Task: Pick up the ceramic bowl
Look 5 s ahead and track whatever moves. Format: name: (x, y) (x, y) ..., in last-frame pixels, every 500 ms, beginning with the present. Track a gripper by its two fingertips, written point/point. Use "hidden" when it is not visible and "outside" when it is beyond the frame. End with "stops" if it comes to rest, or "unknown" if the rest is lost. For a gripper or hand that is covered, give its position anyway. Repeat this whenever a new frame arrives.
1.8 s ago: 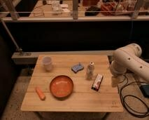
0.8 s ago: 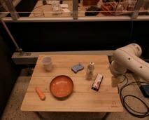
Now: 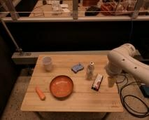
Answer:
robot's right gripper: (111, 87)/(106, 70) (106, 87)/(100, 70) (99, 87)/(92, 71) (95, 88)/(86, 72) (93, 88)/(82, 73) (90, 88)/(78, 74) (89, 87)/(75, 75) (88, 87)/(73, 76) (86, 87)/(71, 77) (84, 87)/(68, 78) (81, 87)/(66, 80)

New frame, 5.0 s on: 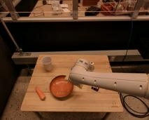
orange ceramic bowl: (61, 87) (61, 87) (61, 87) (61, 87) (61, 87) (61, 87) (61, 87) (61, 87) (61, 87) (59, 87) (57, 90)
robot's right gripper: (81, 87)/(66, 80) (79, 88)/(64, 82) (78, 89)/(64, 83) (78, 90)/(63, 85) (78, 91)/(63, 86) (77, 92)/(62, 87) (77, 93)/(62, 88) (76, 93)/(62, 89) (73, 94)/(64, 91) (70, 93)/(67, 92) (69, 90)/(68, 90)

